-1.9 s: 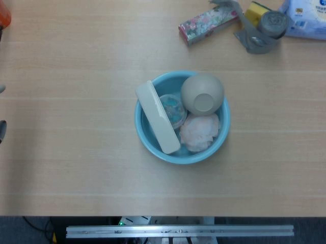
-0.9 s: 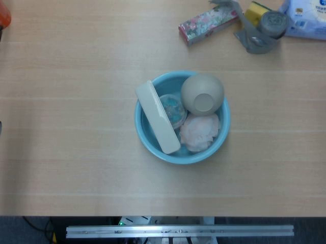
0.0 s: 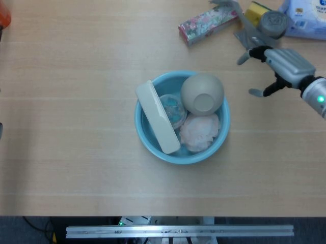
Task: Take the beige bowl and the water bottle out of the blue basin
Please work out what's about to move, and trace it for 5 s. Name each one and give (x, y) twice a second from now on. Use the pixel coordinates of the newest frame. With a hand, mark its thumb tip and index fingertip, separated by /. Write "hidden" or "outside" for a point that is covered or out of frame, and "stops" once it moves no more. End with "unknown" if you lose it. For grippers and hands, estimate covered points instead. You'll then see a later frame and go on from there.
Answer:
beige bowl: (202, 94) (202, 94) (202, 94) (199, 100) (200, 103) (204, 107) (206, 109) (205, 108) (207, 113) (209, 116) (229, 107)
water bottle with red cap: hidden hidden hidden hidden hidden (196, 102) (196, 101) (192, 93) (191, 91) (194, 97) (196, 101)
right robot hand: (251, 91)/(239, 63) (229, 79)/(220, 70) (216, 75)/(206, 72) (209, 85)/(201, 79) (211, 93)/(206, 84) (219, 102)/(212, 89) (226, 102)/(220, 92) (224, 103)/(220, 95) (225, 111)/(221, 103) (227, 112)/(223, 106) (251, 104)/(245, 98)

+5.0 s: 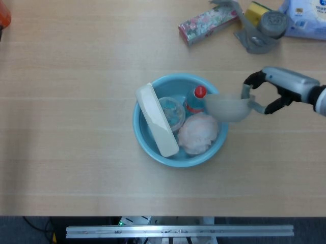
beige bowl: (229, 107) (273, 82) (262, 62) (243, 61) (252, 93) (253, 75) (255, 82) stops
water bottle with red cap: (196, 101) (196, 101) (196, 101) (196, 101) (196, 101) (196, 101) (196, 101) (196, 101) (196, 101) (195, 101) (215, 77)
right robot hand: (251, 104)/(245, 98) (291, 82)/(288, 76) (276, 63)/(274, 57) (255, 65)/(252, 59) (253, 75)/(238, 35) (244, 97)/(224, 60) (230, 107)/(207, 73) (222, 107)/(201, 77) (207, 109)/(189, 87) (203, 108)/(189, 88) (226, 86)/(213, 61)

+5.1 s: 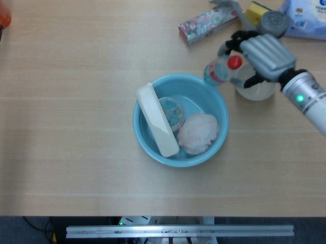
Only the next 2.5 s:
water bottle with red cap: (221, 71) (228, 53) (215, 58) (210, 60) (211, 57) (211, 57)
right robot hand: (232, 80)/(220, 54) (235, 63)/(227, 39) (224, 63)/(215, 36) (232, 59)/(219, 22) (263, 52)/(253, 10) outside

